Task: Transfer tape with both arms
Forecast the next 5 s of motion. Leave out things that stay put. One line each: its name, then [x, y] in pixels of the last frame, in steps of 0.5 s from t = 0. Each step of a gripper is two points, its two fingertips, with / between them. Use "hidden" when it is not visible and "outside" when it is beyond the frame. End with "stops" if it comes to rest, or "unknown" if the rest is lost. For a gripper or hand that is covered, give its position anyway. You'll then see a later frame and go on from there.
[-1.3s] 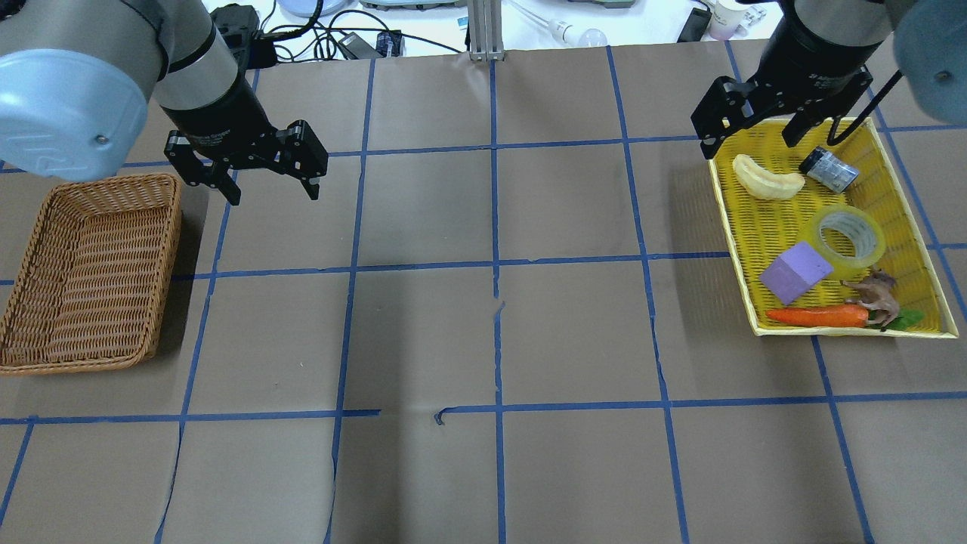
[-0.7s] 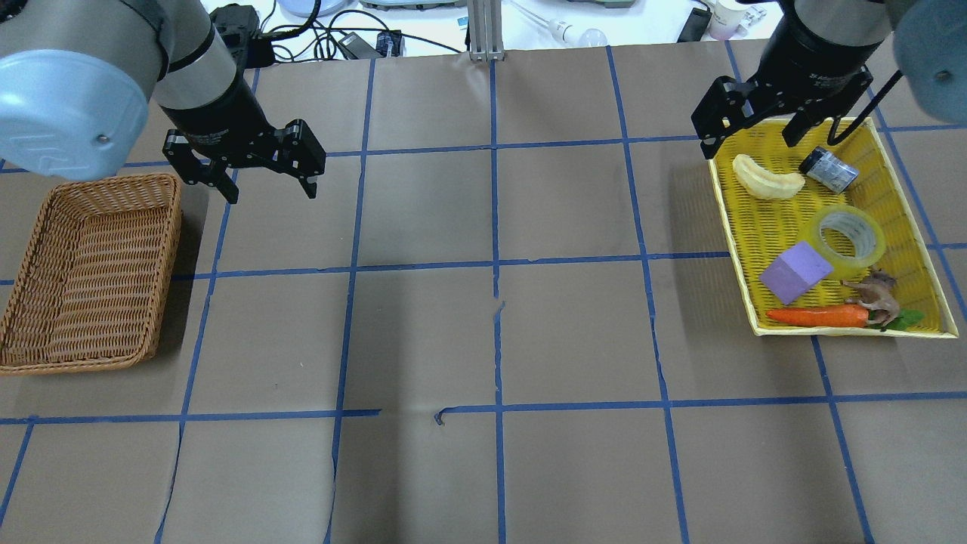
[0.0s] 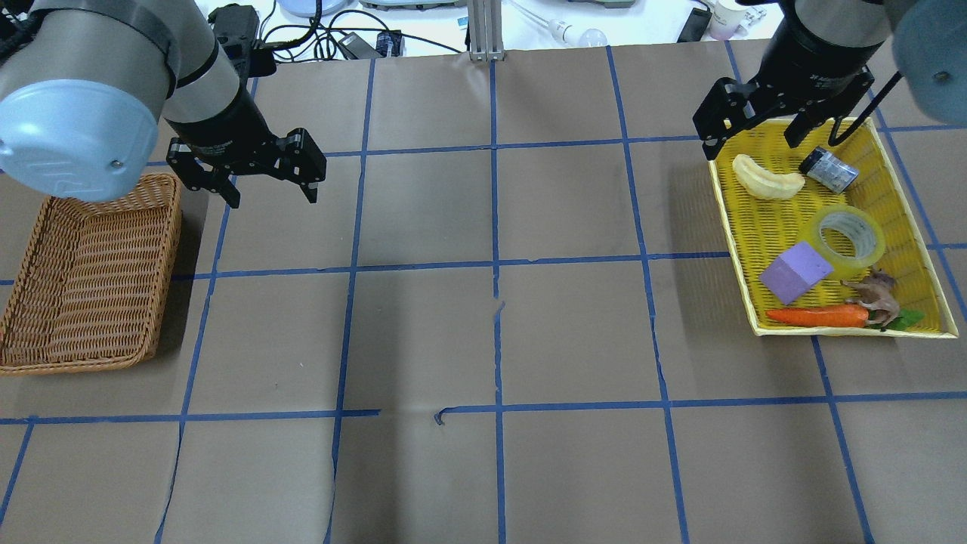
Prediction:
robot's left gripper: [240, 202]/[311, 197] [240, 200]/[310, 194] [239, 198]/[310, 192] [238, 196]/[309, 190] [235, 192]/[307, 186] [227, 179]/[301, 172] [226, 181]/[300, 175] stops

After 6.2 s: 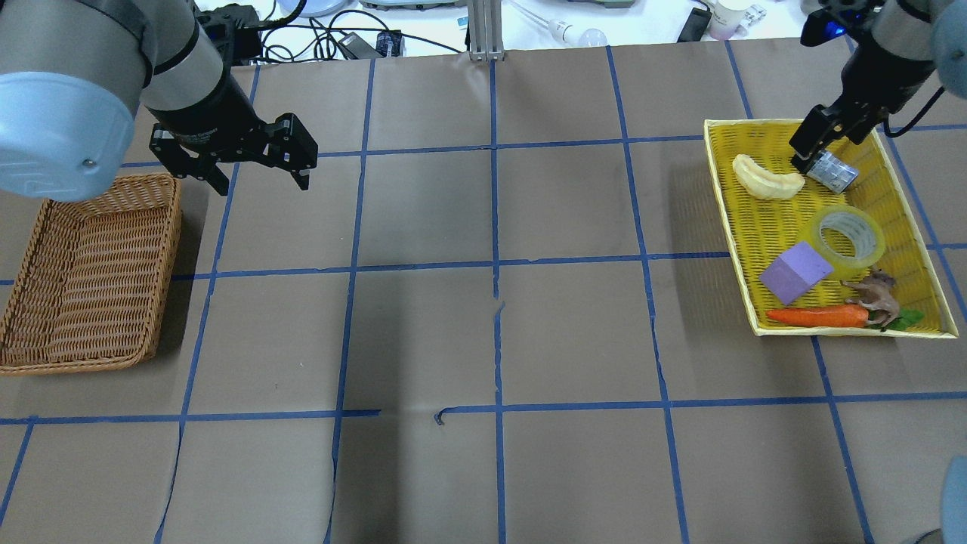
yellow tape roll: [845, 242] [845, 242] [845, 242] [848, 238] [855, 230] [864, 207] [852, 181] [778, 153] [639, 167] [534, 187] [501, 217]
robot's left gripper: [229, 189]/[303, 183] [230, 190]/[303, 184] [230, 189]/[303, 183] [230, 188]/[303, 183] [230, 188]/[303, 182] [229, 188]/[303, 182] [229, 189]/[303, 183] [231, 191]/[304, 185] [222, 187]/[295, 181] [195, 184]/[268, 179] [195, 185]/[268, 180]
robot's right gripper: [800, 165]/[852, 140] [849, 199]/[886, 166] [855, 232]/[885, 198] [853, 240]/[872, 221] [862, 230]/[870, 223] [879, 191]/[888, 184] [874, 164]/[883, 157] [799, 138]/[810, 132] [652, 153]/[664, 149] [543, 182]/[555, 179] [515, 213]/[526, 210]

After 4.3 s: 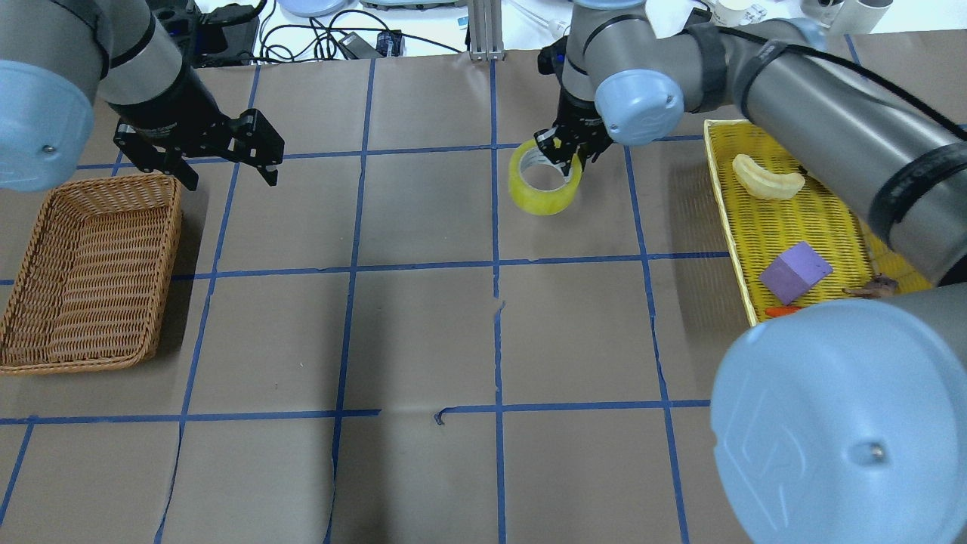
yellow tape roll: [544, 177] [512, 207] [490, 232] [491, 234] [491, 234] [491, 234] [491, 234] [491, 234] [491, 234] [488, 233] [419, 190]
robot's left gripper: [199, 184]/[272, 179] [195, 184]/[267, 180] [198, 186]/[270, 181] [200, 188]/[272, 183] [221, 168]/[288, 163] [327, 151]/[386, 141] [403, 184]/[455, 174] [428, 215]/[477, 205] [436, 227]/[484, 216] [447, 235]/[478, 228] [451, 213]/[463, 210]
robot's right gripper: [568, 171]/[580, 168] [519, 204]/[530, 201] [511, 222]/[523, 219] [497, 200]/[545, 186] [599, 132]/[663, 121] [674, 128]/[749, 117] stops

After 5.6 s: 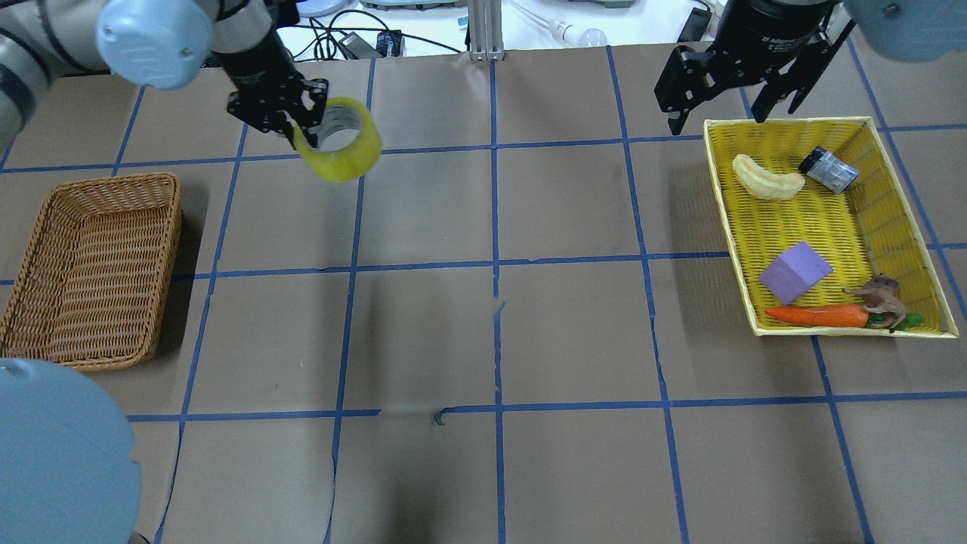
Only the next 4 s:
yellow tape roll: [337, 139] [164, 177] [107, 229] [97, 269] stops
robot's left gripper: [303, 146]/[316, 144] [124, 171]/[137, 172] [44, 231]/[56, 232] [49, 255]/[62, 257] [22, 223]/[78, 224] [52, 161]/[127, 152] [139, 149]/[213, 146] [164, 152]/[240, 150] [200, 157]/[276, 157]

